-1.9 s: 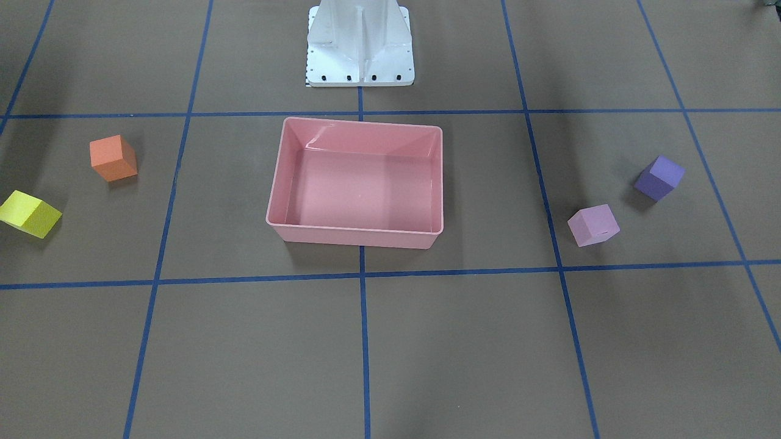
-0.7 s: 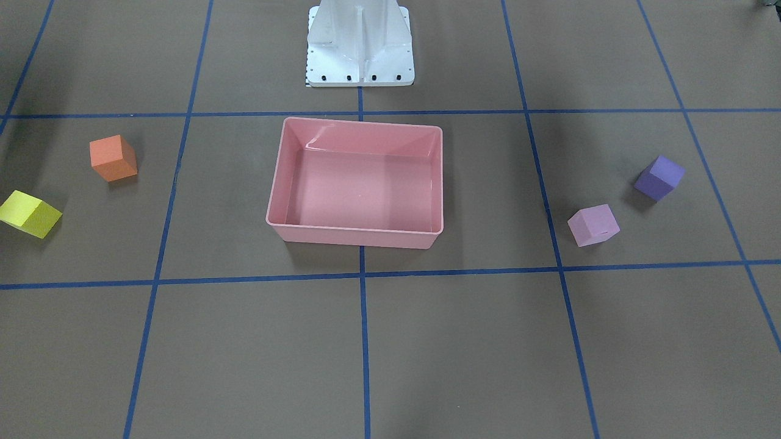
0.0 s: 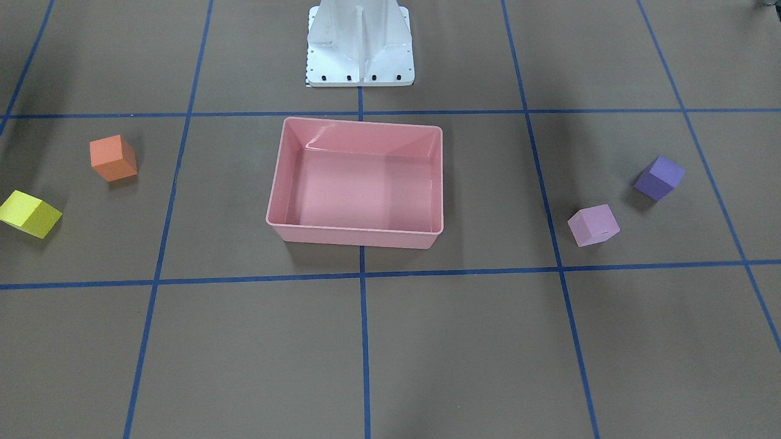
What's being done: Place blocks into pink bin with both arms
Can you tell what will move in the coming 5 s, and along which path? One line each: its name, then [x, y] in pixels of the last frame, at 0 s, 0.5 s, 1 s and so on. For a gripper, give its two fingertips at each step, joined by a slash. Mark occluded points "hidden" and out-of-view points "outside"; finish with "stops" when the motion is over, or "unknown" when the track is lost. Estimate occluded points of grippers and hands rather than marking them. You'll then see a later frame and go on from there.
purple block: [659, 178] [659, 178] [659, 178] [659, 178] [659, 178] [659, 178] [657, 178] [643, 174] [597, 147] [504, 152] [411, 158]
robot's left gripper: outside outside/[743, 171] [691, 200]/[649, 178] [693, 190]/[654, 166] [696, 182]/[658, 160] [683, 182]/[646, 161] [679, 186]/[643, 166] [656, 180]/[634, 166] [605, 151]/[580, 136] [467, 146]/[441, 134] [374, 145]/[345, 135]

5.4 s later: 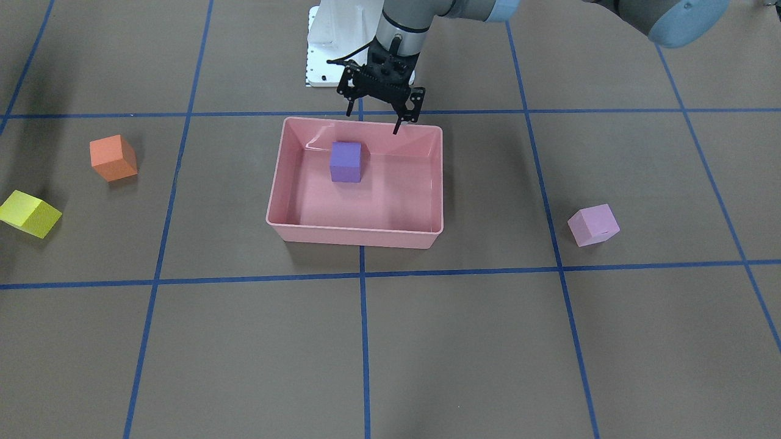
orange block: [113, 159] [113, 159] [113, 159] [115, 158] [119, 158] [123, 157] [140, 153] [202, 142] [262, 131] [285, 151] [305, 168]
robot's left gripper: [393, 132]/[352, 115] [481, 117]/[440, 97] [499, 119]/[457, 99] [500, 119]/[458, 99] [500, 119]/[458, 99] [500, 119]/[458, 100] [500, 120]/[458, 100] [508, 123]/[466, 104] [516, 125]/[473, 108] [526, 128]/[482, 110] [564, 157]/[519, 140]
robot's right gripper: outside outside [68, 154]/[22, 159] [116, 153]/[72, 157] [135, 155]/[92, 160] [134, 162]/[100, 166] [151, 161]/[123, 163] [210, 155]/[182, 152] [297, 140]/[270, 129] [339, 148]/[301, 131] [283, 161]/[237, 144]

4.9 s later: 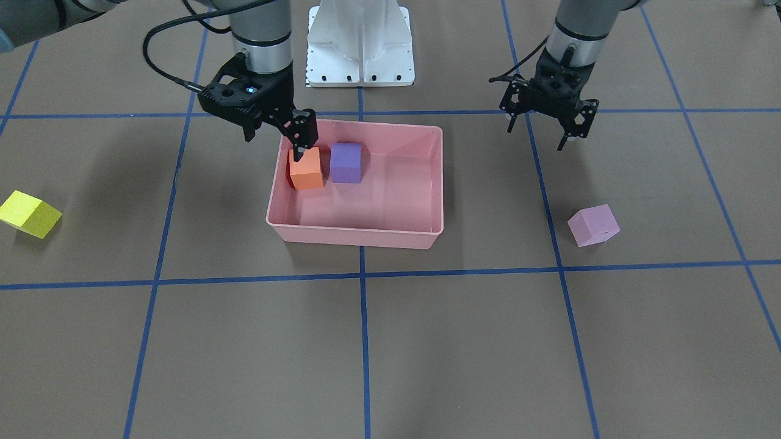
light pink block: [593, 226] [593, 226] [593, 226] [593, 226] [597, 224] [595, 221] [548, 201] [460, 165] [410, 158] [399, 165] [400, 165]
robot's left gripper: [559, 150]/[513, 133] [605, 221]/[560, 202] [651, 244]/[604, 227] [649, 229]/[608, 229] [622, 222]/[585, 227] [611, 221]/[581, 224] [588, 203]/[562, 203] [483, 165]/[458, 161] [424, 138]/[390, 129] [489, 123]/[445, 107] [506, 124]/[462, 107]
robot's right gripper: [292, 160]/[248, 142] [219, 167]/[165, 157] [172, 175]/[115, 172] [166, 176]/[108, 175] [139, 176]/[78, 179] [111, 180]/[51, 187] [74, 182]/[13, 190] [46, 175]/outside [38, 179]/outside [20, 183]/outside outside

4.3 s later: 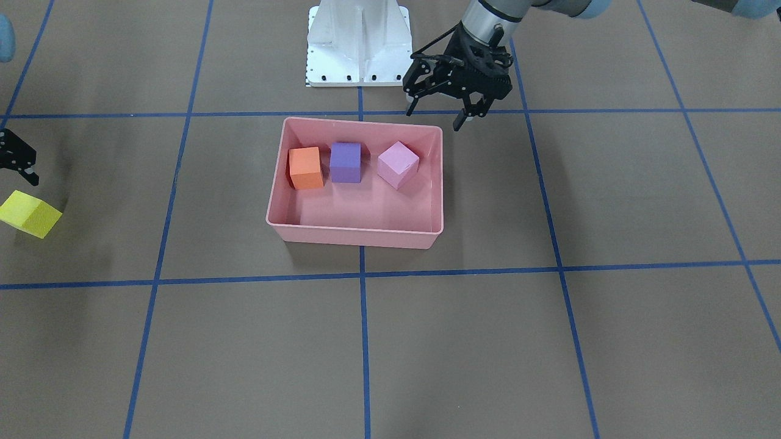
yellow block: [29, 215] [29, 215] [29, 215] [28, 214] [27, 214] [27, 213] [52, 207] [114, 203] [193, 200] [250, 197] [307, 195]
robot's left gripper: [453, 128]/[410, 113] [503, 124]/[459, 107] [505, 124]/[462, 107] [504, 124]/[461, 106] [505, 124]/[461, 106] [506, 125]/[462, 107] [562, 138]/[516, 119] [724, 164]/[670, 141] [771, 156]/[716, 135] stops
robot's right gripper: [33, 183]/outside [5, 189]/outside [5, 213]/outside [28, 219]/outside [36, 217]/outside [40, 218]/[6, 207] [62, 211]/[34, 205] [119, 209]/[90, 208] [238, 193]/[207, 192] [328, 184]/[297, 178] [340, 177]/[297, 161]

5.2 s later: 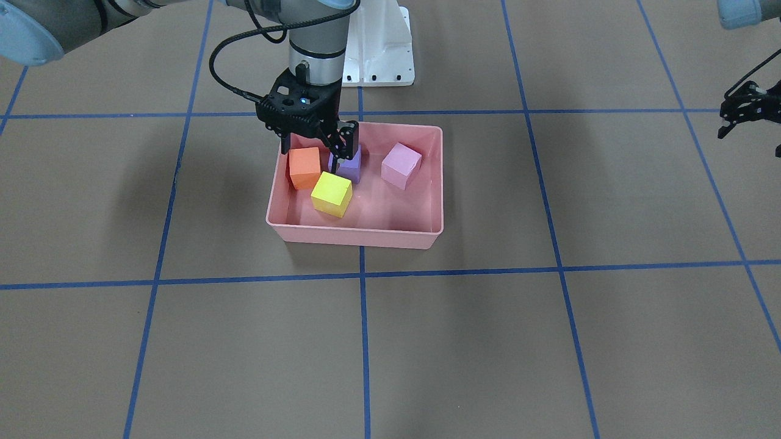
robot's left gripper: [776, 154]/[722, 137] outside/[767, 137] outside outside outside stops
robot's right gripper: [331, 171]/[286, 154] [241, 180]/[187, 166] [101, 191]/[32, 192] outside outside outside outside outside outside stops

